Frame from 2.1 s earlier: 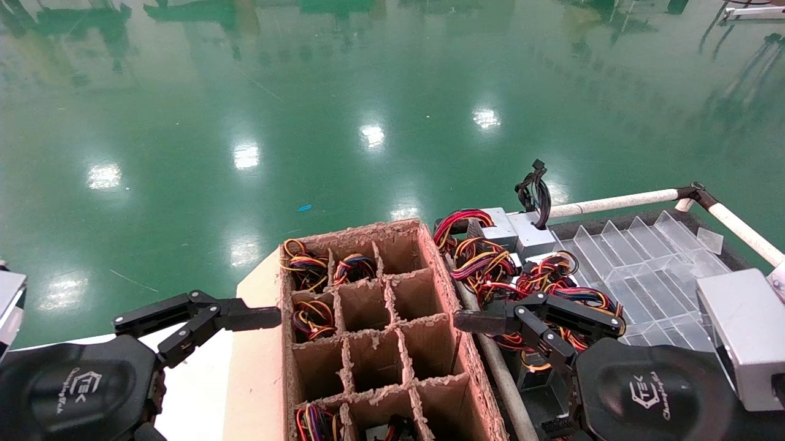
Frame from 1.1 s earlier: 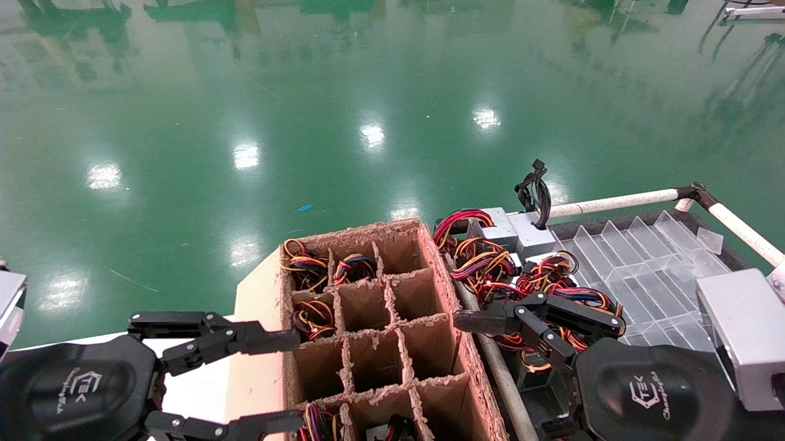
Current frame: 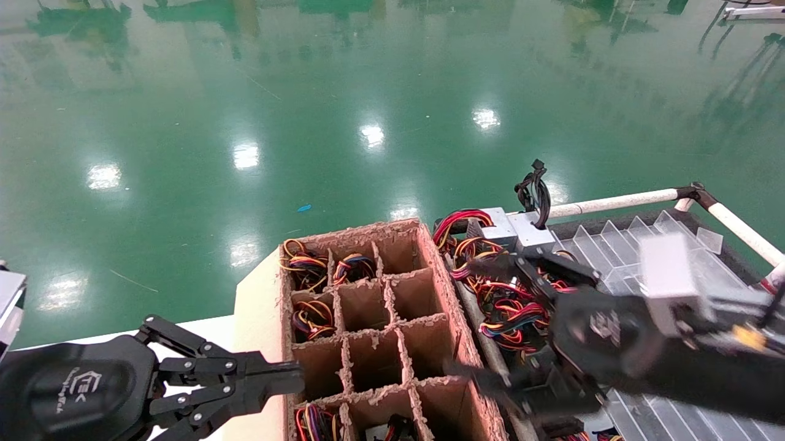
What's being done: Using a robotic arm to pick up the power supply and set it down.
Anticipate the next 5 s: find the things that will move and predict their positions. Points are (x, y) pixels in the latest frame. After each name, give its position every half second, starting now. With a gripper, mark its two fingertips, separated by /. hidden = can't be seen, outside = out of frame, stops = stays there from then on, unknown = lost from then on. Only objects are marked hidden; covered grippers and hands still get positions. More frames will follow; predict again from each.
grey power supply with coloured cables: (358, 285) (358, 285) (358, 285) (358, 285) (358, 285) (358, 285) (358, 285) (357, 281) (352, 248) (405, 175) (578, 135)
robot's left gripper: (303, 377)/(303, 370) (302, 387)/(302, 361) (294, 417)/(296, 338) outside/(285, 320) outside/(280, 315) stops
robot's right gripper: (457, 369)/(471, 288) (412, 308)/(428, 252) (385, 273)/(399, 227) (361, 286)/(361, 237) (361, 272)/(358, 227) (358, 273)/(355, 238) (356, 270)/(354, 254) (357, 253)/(357, 249) (351, 201)/(351, 198) (392, 96)/(393, 92) (592, 23)/(594, 18)

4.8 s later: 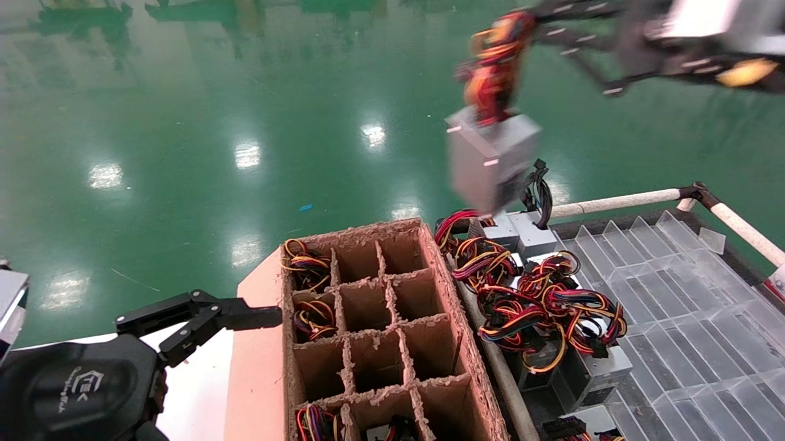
grey power supply with coloured cables: (493, 129) (681, 164) (751, 273) (731, 355) (690, 381) (661, 402) (648, 399) (664, 397) (680, 394) (674, 392) (647, 400)
robot's right gripper: (496, 41)/(497, 37) (744, 38)/(748, 32) outside outside (764, 320)/(765, 317) (720, 352)/(721, 349) (707, 346)/(708, 342) (742, 355)/(743, 352) (784, 337)/outside (758, 325)/(759, 323) (708, 346)/(709, 343)

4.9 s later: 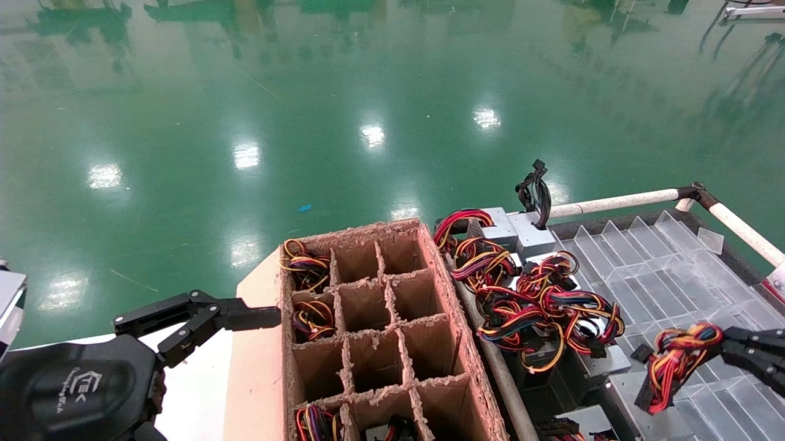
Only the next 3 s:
grey power supply with coloured cables: (649, 398) (639, 408) (638, 409) (637, 410) (630, 421) (626, 429) (626, 431)
robot's right gripper: (714, 340)/(715, 337) (693, 359)/(694, 356) (688, 357)/(689, 353) (689, 355)/(694, 340) (700, 376)/(712, 340) (680, 373)/(693, 326) (607, 380)/(613, 322)

